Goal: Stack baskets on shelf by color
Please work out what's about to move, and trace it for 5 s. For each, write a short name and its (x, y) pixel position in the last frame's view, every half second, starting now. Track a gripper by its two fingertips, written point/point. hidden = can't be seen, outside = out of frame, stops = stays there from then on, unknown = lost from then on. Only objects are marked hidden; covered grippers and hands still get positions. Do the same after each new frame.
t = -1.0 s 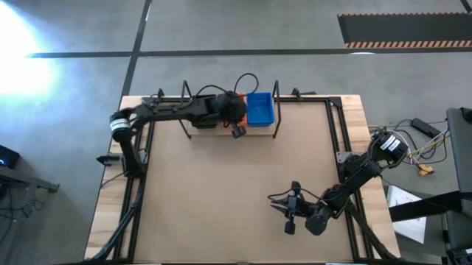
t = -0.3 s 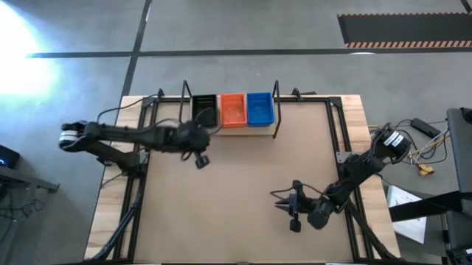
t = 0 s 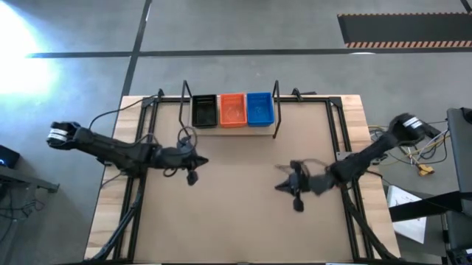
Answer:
robot's left gripper: (209, 159)/(209, 159) (200, 152)/(200, 152) (186, 141)/(186, 141) (186, 142)/(186, 142) (187, 148)/(187, 148) (188, 152)/(188, 152) (190, 155)/(190, 155) (190, 158)/(190, 158) (191, 158)/(191, 158) (192, 158)/(192, 158) (185, 153)/(185, 153)
robot's right gripper: (274, 189)/(274, 189) (291, 165)/(291, 165) (299, 164)/(299, 164) (299, 162)/(299, 162) (298, 157)/(298, 157) (298, 156)/(298, 156) (298, 156)/(298, 156) (298, 157)/(298, 157) (298, 156)/(298, 156) (298, 156)/(298, 156) (300, 152)/(300, 152)

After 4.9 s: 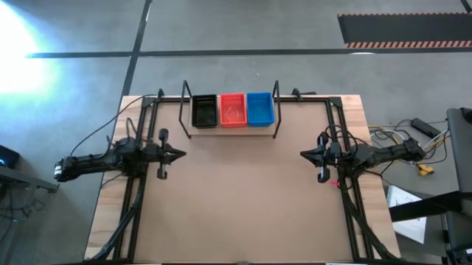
robot's right gripper: (300, 154)/(300, 154) (301, 140)/(301, 140) stops

